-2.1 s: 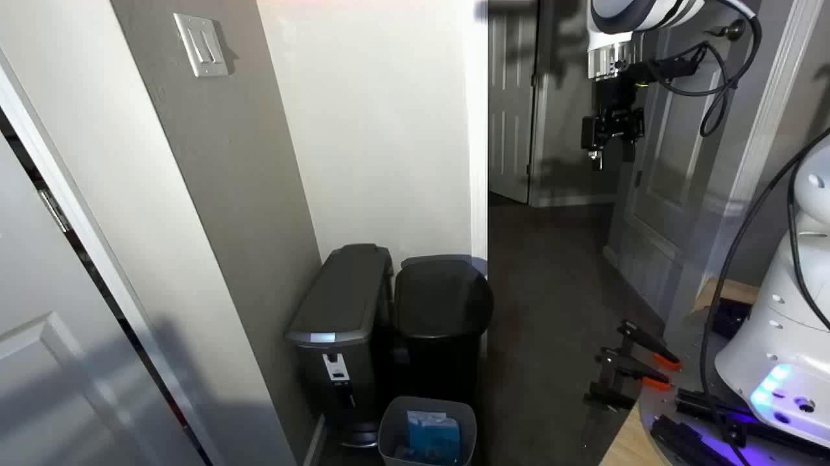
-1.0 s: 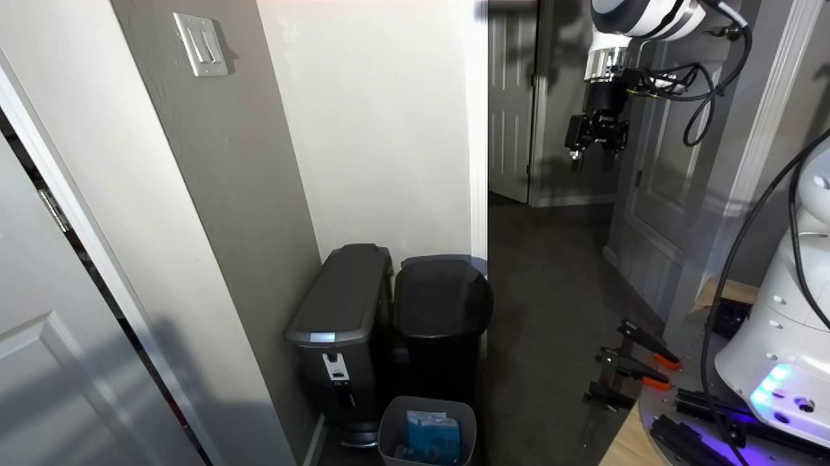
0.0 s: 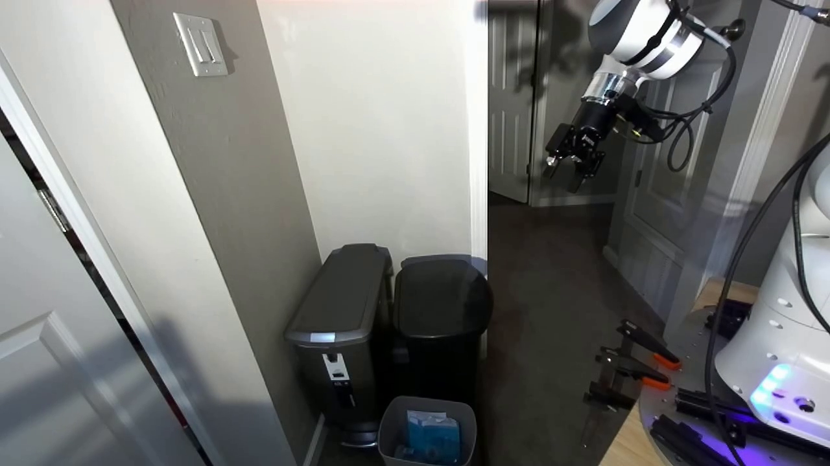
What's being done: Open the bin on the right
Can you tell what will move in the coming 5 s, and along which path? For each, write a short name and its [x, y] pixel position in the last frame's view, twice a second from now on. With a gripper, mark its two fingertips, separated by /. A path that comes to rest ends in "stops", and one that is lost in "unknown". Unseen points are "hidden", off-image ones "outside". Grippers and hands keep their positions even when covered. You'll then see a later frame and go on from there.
gripper: [571, 193]/[548, 179] [567, 191]/[543, 176] [527, 182]/[506, 162] [501, 197]/[483, 175] [487, 211]/[472, 188] [487, 216]/[473, 193] [487, 216]/[473, 193] [488, 241]/[473, 220] [489, 260]/[474, 240] [488, 269]/[474, 249] [486, 274]/[472, 254]

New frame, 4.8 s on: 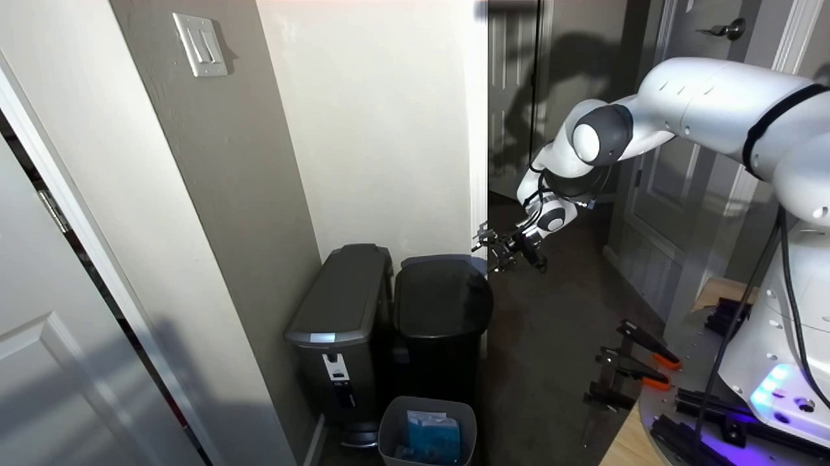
gripper: [487, 272]/[473, 253] [487, 277]/[472, 259] [489, 283]/[473, 266] [482, 286]/[466, 268] [482, 272]/[464, 255] [483, 259]/[464, 242] [480, 258]/[460, 242] [498, 258]/[477, 244] [501, 270]/[480, 255] [490, 283]/[469, 267] [493, 293]/[473, 278]

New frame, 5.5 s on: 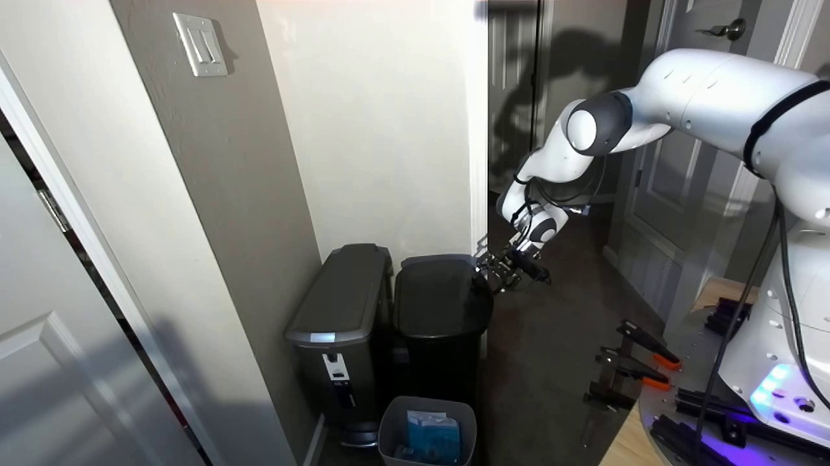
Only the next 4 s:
black trash bin lid: [444, 296] [442, 293] [440, 287] [437, 283] [435, 279] [430, 275] [421, 270] [409, 266] [395, 265]
gripper: [493, 294]/[474, 279] [484, 279]/[466, 263] [477, 259]/[460, 242] [468, 255]/[449, 239] [461, 247]/[442, 232] [456, 240]/[436, 228] [443, 228]/[421, 217] [418, 215]/[393, 205] [396, 228]/[369, 219]

